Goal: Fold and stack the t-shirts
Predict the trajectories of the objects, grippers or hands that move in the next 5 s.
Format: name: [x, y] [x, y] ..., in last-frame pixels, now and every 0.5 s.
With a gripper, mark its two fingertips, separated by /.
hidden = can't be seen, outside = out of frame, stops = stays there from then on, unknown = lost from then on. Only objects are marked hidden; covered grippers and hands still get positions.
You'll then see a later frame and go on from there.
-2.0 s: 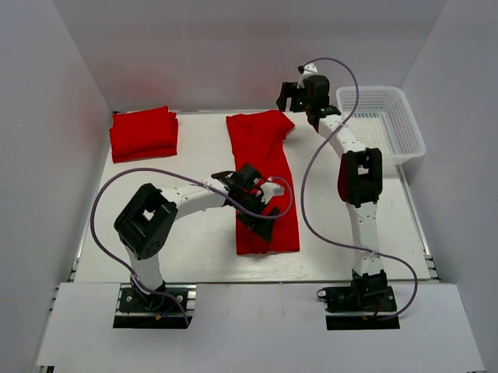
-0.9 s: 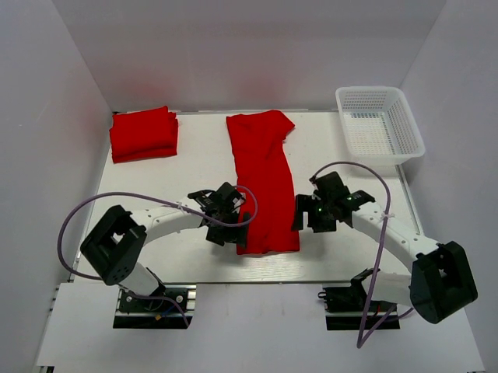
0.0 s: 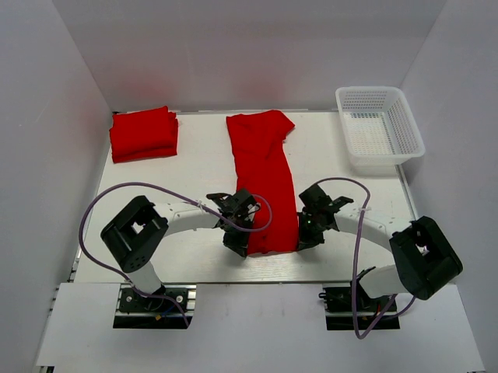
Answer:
red t-shirt: [265, 181] [262, 179] [261, 165] [260, 160] [259, 158] [259, 158] [259, 158] [259, 158] [259, 160] [261, 172] [262, 171]
robot's left gripper: [245, 255]/[245, 255] [242, 247]/[242, 247] [237, 198]/[237, 198] [237, 173]/[237, 173] [234, 171]/[234, 171] [219, 165]/[241, 167] [211, 182]/[234, 183] [220, 193]/[237, 193] [236, 198]/[236, 198] [231, 207]/[231, 207] [237, 163]/[237, 163]
robot's right gripper: [297, 248]/[297, 248] [296, 241]/[296, 241] [292, 198]/[292, 198] [287, 170]/[287, 170] [286, 165]/[286, 165] [274, 158]/[294, 158] [283, 179]/[304, 179] [277, 192]/[296, 194] [284, 199]/[284, 199] [294, 206]/[294, 206] [298, 175]/[298, 175]

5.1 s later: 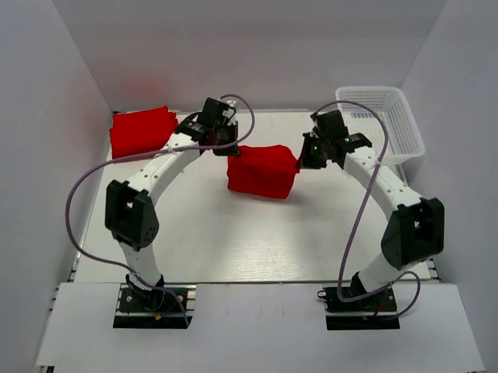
red t-shirt: [262, 171] [261, 163] [259, 164] [259, 164] [259, 163] [256, 163] [248, 165] [247, 166] [242, 160] [214, 134] [176, 101]
robot's left gripper: [238, 154]/[238, 154] [233, 143]/[233, 143] [223, 147]/[237, 144] [213, 153]/[233, 149] [217, 151]/[236, 148] [220, 152]/[238, 150] [220, 159]/[236, 157] [228, 163]/[229, 163] [227, 156]/[229, 156] [204, 115]/[206, 115] [168, 86]/[170, 86]
robot's right gripper: [297, 166]/[297, 166] [291, 143]/[291, 143] [283, 144]/[286, 145] [281, 143]/[300, 146] [275, 157]/[294, 158] [273, 162]/[281, 164] [262, 164]/[262, 164] [260, 158]/[273, 161] [271, 140]/[287, 141] [283, 140]/[301, 143] [284, 139]/[302, 141]

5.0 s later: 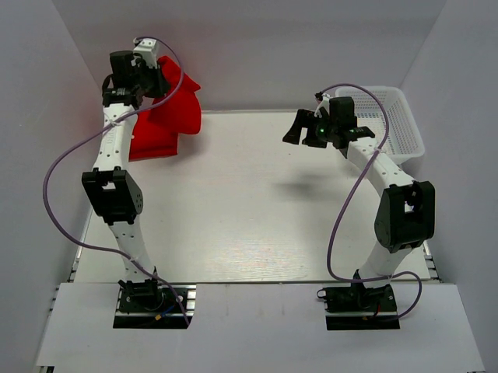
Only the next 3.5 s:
red t-shirt: [174, 100] [157, 111] [147, 125] [143, 124] [140, 125] stops
robot's left gripper: [168, 86]/[170, 86] [143, 92]/[145, 92] [133, 115]/[135, 115] [123, 117]/[125, 117] [117, 115]/[127, 114] [96, 122]/[119, 115] [123, 133]/[146, 126] [202, 170]/[226, 169]
robot's right gripper: [284, 139]/[302, 141] [283, 135]/[301, 138] [282, 134]/[299, 138] [281, 134]/[299, 138] [280, 136]/[298, 141] [282, 135]/[301, 138] [289, 139]/[309, 142] [299, 167]/[320, 170]

